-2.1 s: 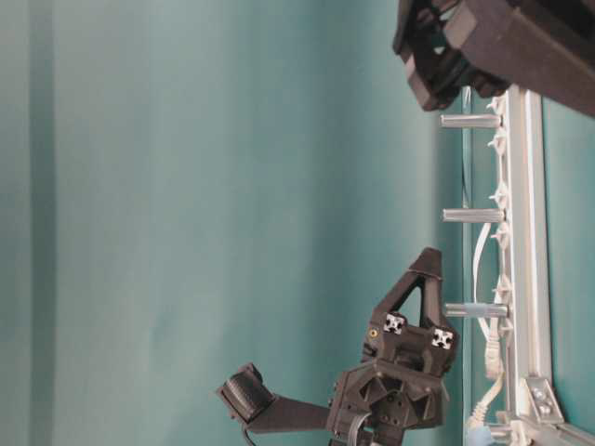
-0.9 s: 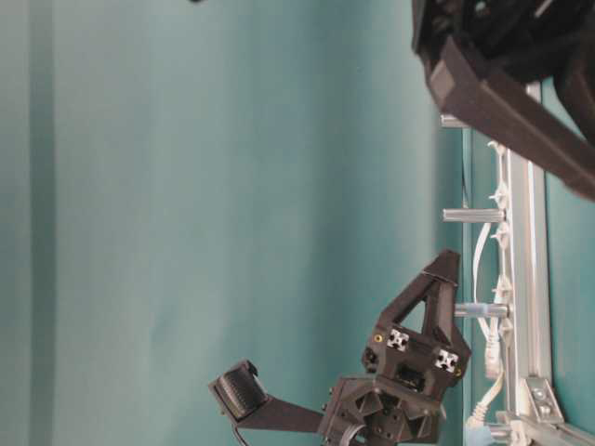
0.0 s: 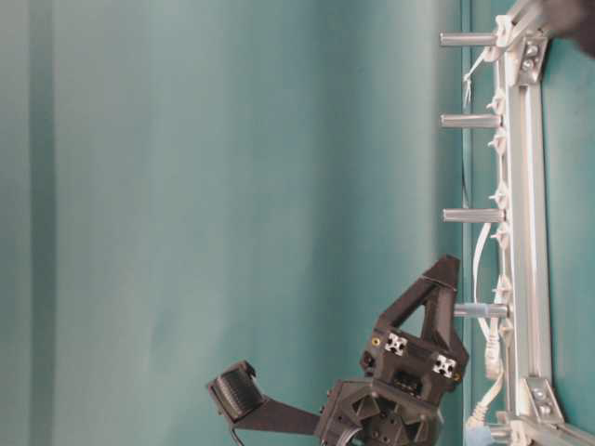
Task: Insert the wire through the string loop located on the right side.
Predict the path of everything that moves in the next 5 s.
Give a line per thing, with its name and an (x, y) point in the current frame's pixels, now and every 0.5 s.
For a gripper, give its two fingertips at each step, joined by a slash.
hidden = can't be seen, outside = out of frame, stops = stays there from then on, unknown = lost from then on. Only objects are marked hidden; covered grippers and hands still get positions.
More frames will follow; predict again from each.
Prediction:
left gripper: (452, 256)/(452, 258) (460, 263)/(460, 265) (462, 263)/(462, 264) (464, 261)/(464, 263) (466, 261)/(466, 263) (470, 262)/(470, 264) (474, 263)/(474, 265) (476, 264)/(476, 266) (476, 263)/(476, 265) (476, 263)/(476, 265) (460, 271)/(460, 273)

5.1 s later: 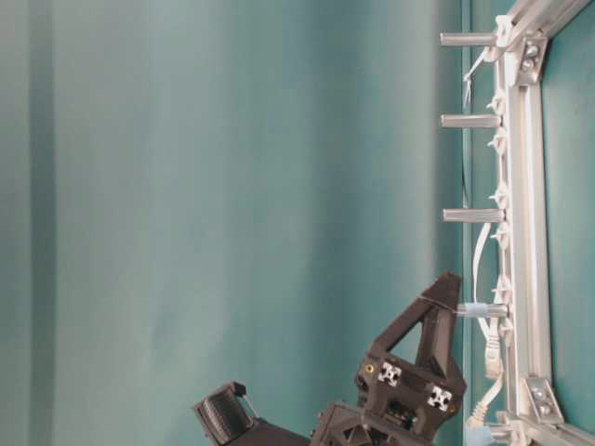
left gripper: (454, 274)/(454, 276) (455, 276)/(455, 278) (457, 275)/(457, 277) (457, 275)/(457, 277) (462, 277)/(462, 278) (470, 279)/(470, 281) stops

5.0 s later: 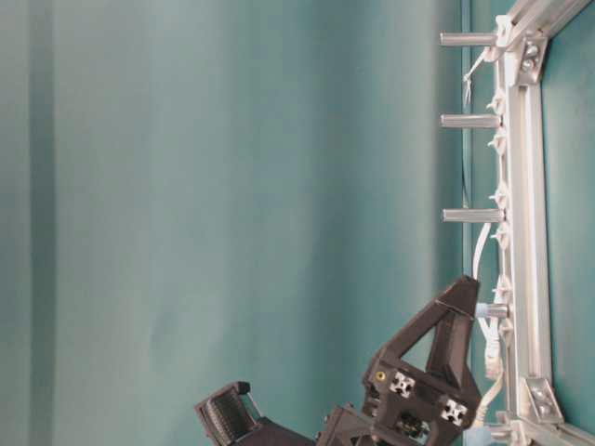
left gripper: (472, 278)/(472, 280) (472, 274)/(471, 275) (475, 272)/(474, 274) (512, 269)/(503, 269) (543, 266)/(527, 265) outside outside outside outside outside outside

